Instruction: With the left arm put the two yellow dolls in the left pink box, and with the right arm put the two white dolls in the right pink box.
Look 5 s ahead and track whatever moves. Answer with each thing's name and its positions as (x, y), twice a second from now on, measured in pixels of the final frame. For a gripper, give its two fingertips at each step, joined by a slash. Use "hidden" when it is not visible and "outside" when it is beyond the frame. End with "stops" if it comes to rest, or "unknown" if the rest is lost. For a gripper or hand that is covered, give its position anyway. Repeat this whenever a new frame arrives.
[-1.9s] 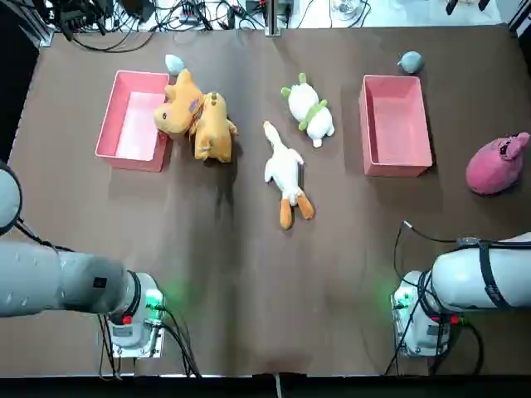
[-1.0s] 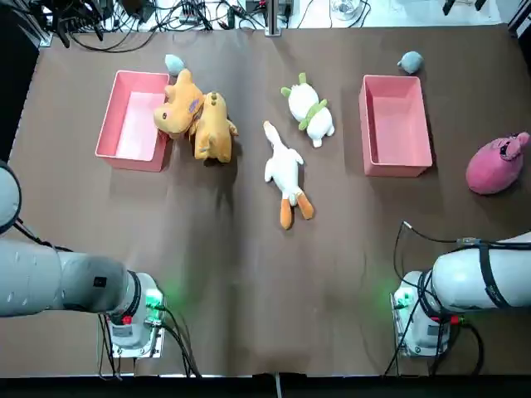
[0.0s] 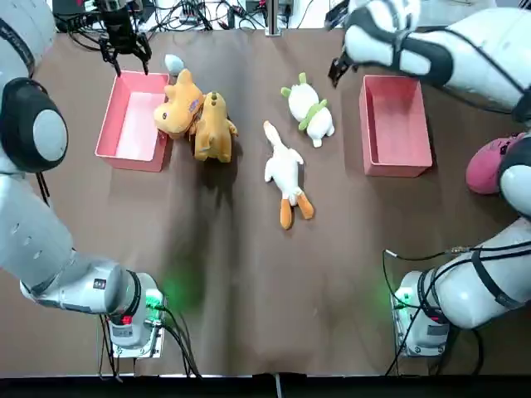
yellow giraffe plush doll: (179, 106) (179, 106) (179, 107) (179, 107) (179, 108) (180, 110) (177, 105) (159, 99) (126, 96) (120, 102) (127, 110)
white plush doll with green scarf: (309, 110) (309, 110) (309, 110) (309, 110) (315, 108) (355, 88) (383, 97) (389, 120) (384, 128) stops
left gripper: (119, 76)/(147, 75) (150, 84)/(175, 85) (159, 88)/(183, 90) (163, 92)/(187, 94) (167, 96)/(190, 98) (171, 98)/(186, 101) (171, 95)/(181, 98) (153, 88)/(161, 91) (121, 84)/(128, 87) (114, 89)/(122, 92) (118, 89)/(130, 92)
right gripper: (334, 87)/(345, 73) (308, 112)/(323, 98) (304, 117)/(319, 104) (306, 117)/(320, 105) (312, 114)/(325, 103) (353, 88)/(363, 80) (382, 94)/(389, 88) (385, 112)/(396, 107) (374, 113)/(393, 109) (338, 125)/(357, 116) (307, 142)/(322, 130)

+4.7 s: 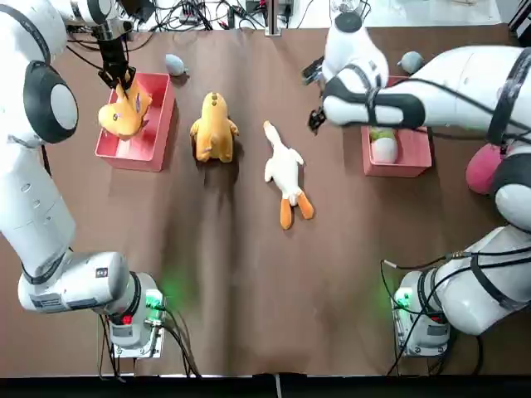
yellow dinosaur plush doll: (214, 129) (214, 129) (214, 129) (214, 129) (214, 129) (214, 129) (214, 129) (214, 129) (213, 129) (210, 127) (200, 125)
white goose plush with orange feet: (285, 172) (285, 173) (285, 174) (291, 165) (323, 129) (380, 107) (408, 114) (407, 121) stops
left gripper: (119, 94)/(127, 97) (118, 86)/(132, 87) (117, 78)/(137, 78) (127, 74)/(150, 73) (157, 83)/(180, 79) (183, 94)/(204, 89) (195, 102)/(217, 98) (200, 109)/(222, 105) (203, 112)/(222, 108) (202, 108)/(216, 104) (193, 103)/(204, 100)
right gripper: (314, 134)/(329, 121) (301, 148)/(315, 137) (287, 162)/(300, 153) (284, 161)/(296, 154) (317, 119)/(328, 114) (377, 95)/(385, 89) (406, 106)/(413, 99) (404, 117)/(413, 110) (406, 103)/(418, 94) (416, 59)/(435, 50) (428, 26)/(452, 18)

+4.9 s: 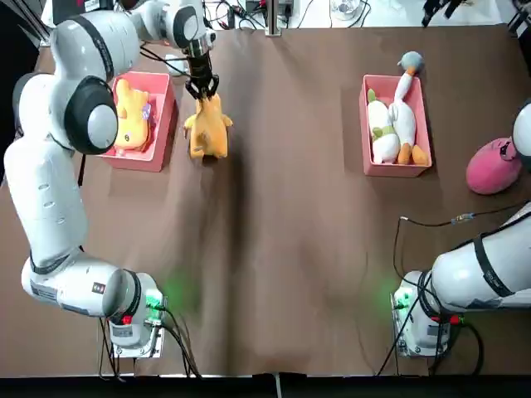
yellow dinosaur plush doll: (208, 126) (177, 122) (146, 119) (127, 117) (132, 120) (136, 122) stops
left gripper: (201, 104)/(212, 101) (173, 98)/(184, 97) (145, 92)/(157, 94) (127, 87)/(140, 91) (127, 86)/(145, 90) (126, 84)/(150, 90) (121, 71)/(149, 78) (106, 53)/(137, 57) (102, 40)/(133, 41) (101, 36)/(133, 36) (98, 37)/(131, 37)
right gripper: (424, 27)/(447, 18) (438, 23)/(465, 18) (453, 20)/(483, 17) (463, 17)/(496, 15) (465, 13)/(498, 11) (467, 9)/(500, 7) (466, 6)/(500, 4) stops

